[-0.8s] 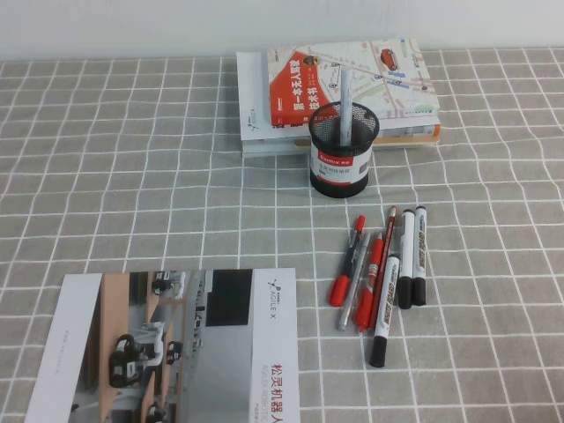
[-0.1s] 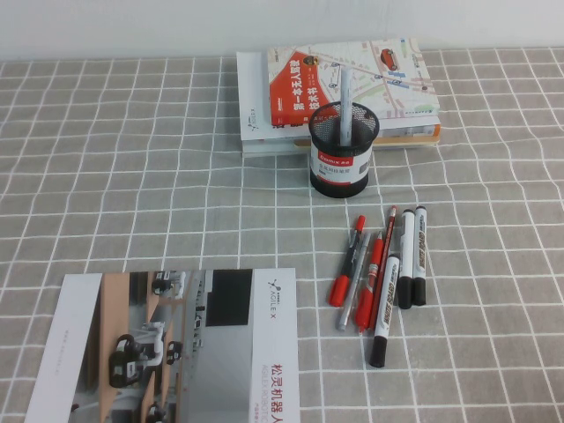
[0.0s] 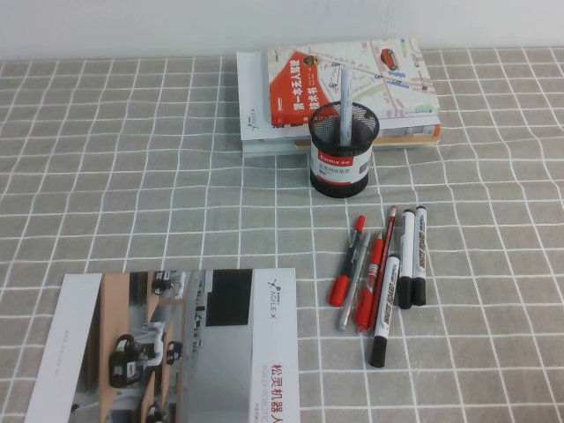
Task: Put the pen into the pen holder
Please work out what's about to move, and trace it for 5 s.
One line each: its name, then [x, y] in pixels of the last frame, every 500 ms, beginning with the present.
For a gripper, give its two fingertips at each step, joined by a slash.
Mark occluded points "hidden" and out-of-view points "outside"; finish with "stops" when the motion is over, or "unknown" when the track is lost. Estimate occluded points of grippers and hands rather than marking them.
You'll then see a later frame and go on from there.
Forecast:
white marker with black cap: [420, 256] [420, 256] [420, 256] [420, 256] [420, 256] [420, 256] [420, 256] [420, 256] [420, 256] [421, 245] [428, 193]
robot's right gripper: outside outside outside outside outside outside [537, 238]/[537, 238] [430, 234]/[430, 234] [416, 244]/[443, 243] [422, 235]/[441, 234] [419, 250]/[435, 249]

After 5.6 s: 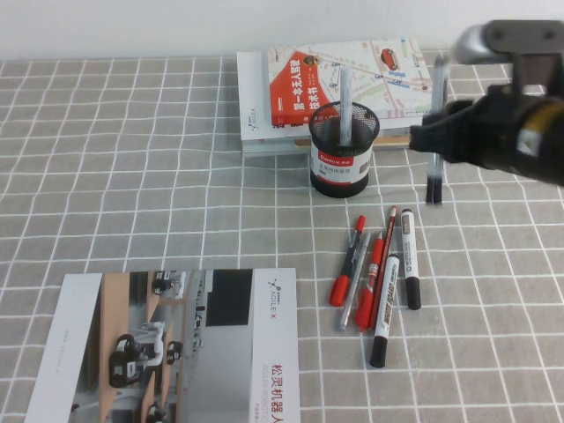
white marker with black cap: [436, 130] [376, 44] [328, 102] [330, 126] stops
light grey pen: [345, 122] [345, 122] [345, 122] [362, 135] [355, 139] [347, 144] [341, 147] stops
robot's right gripper: [429, 117]/[439, 116] [372, 19]/[381, 18] [319, 59]/[351, 47] outside [478, 74]/[478, 74] [491, 165]/[491, 165] outside outside outside outside outside

